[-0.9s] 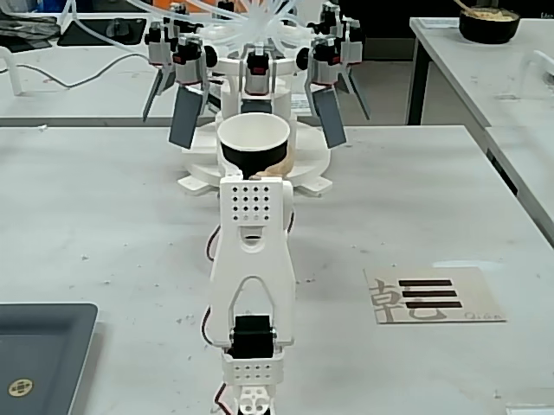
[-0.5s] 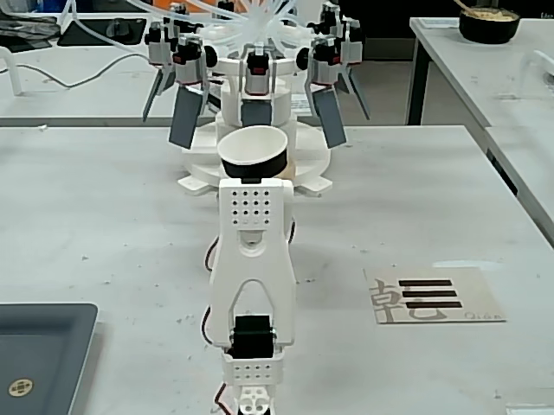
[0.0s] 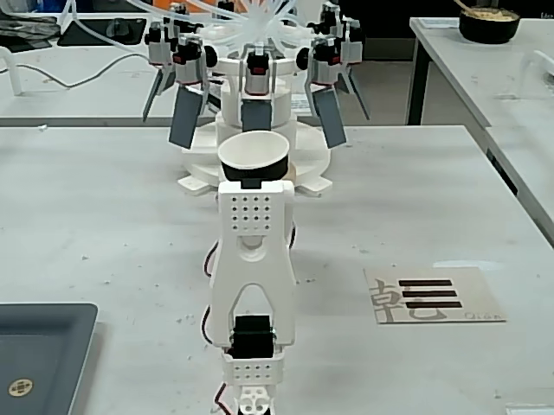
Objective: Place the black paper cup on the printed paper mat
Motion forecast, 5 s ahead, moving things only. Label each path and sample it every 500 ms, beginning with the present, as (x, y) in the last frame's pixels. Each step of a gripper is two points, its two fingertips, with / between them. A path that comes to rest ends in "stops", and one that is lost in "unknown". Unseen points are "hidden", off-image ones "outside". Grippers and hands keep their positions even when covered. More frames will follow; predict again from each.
black paper cup: (254, 175) (255, 182) (262, 195) (284, 205) (329, 210) (372, 214) (403, 216) (423, 223) (434, 233) (435, 243) (437, 251)
gripper: (258, 168)/(258, 170) (257, 176)/(257, 179) (260, 194)/(260, 197) (284, 199)/(284, 202) (330, 203)/(330, 206) (370, 206)/(370, 209) (404, 204)/(403, 206) (425, 212)/(424, 215) (435, 221)/(434, 223) (436, 230)/(435, 233) (439, 237)/(438, 240)

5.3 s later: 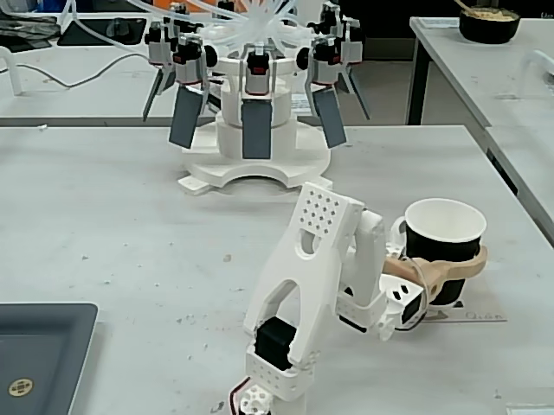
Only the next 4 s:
gripper: (447, 239)/(442, 255) (445, 248)/(431, 285) (453, 263)/(435, 308) (435, 268)/(416, 315) (410, 235)/(398, 276) (324, 176)/(318, 199) (265, 162)/(262, 185) (249, 138)/(247, 157) (249, 138)/(248, 151)

